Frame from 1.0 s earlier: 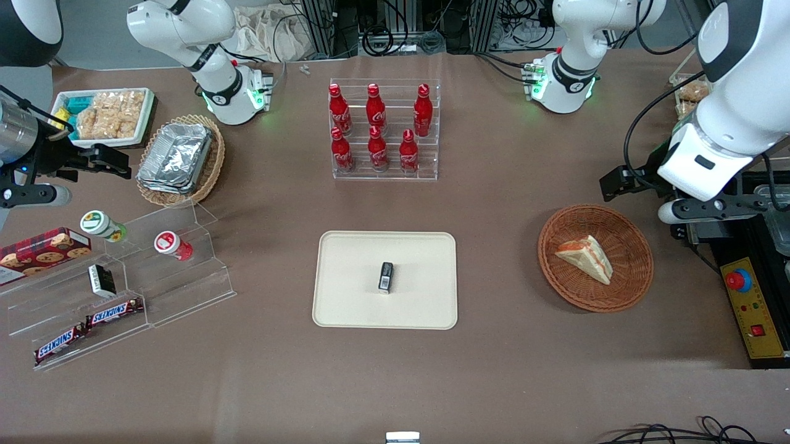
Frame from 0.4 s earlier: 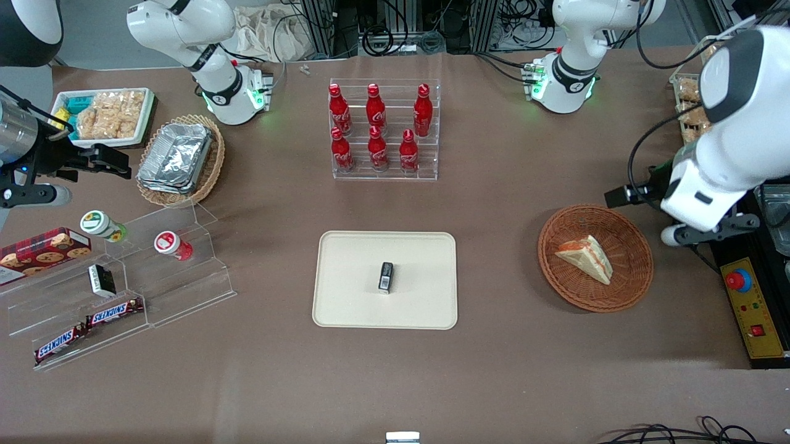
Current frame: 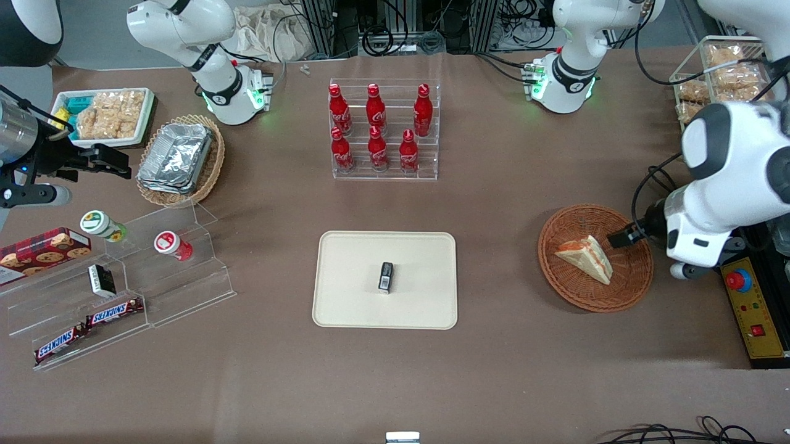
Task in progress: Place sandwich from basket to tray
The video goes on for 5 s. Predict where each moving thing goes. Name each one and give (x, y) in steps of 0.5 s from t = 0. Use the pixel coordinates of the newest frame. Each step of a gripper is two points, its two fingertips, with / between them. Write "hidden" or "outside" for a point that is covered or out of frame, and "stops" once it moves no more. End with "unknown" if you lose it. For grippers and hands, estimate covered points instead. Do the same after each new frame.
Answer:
triangular sandwich: (588, 258) (588, 258) (594, 255) (587, 255) (537, 261) (486, 268) (444, 276) (439, 281) stops
gripper: (613, 245)/(646, 226) (583, 263)/(605, 240) (580, 260)/(590, 249) (588, 241)/(594, 235) (509, 229)/(517, 227) (452, 248)/(459, 248) (443, 264)/(450, 265) (432, 268)/(447, 271) (449, 267)/(486, 268) (512, 236)/(555, 238) (612, 192)/(662, 191)

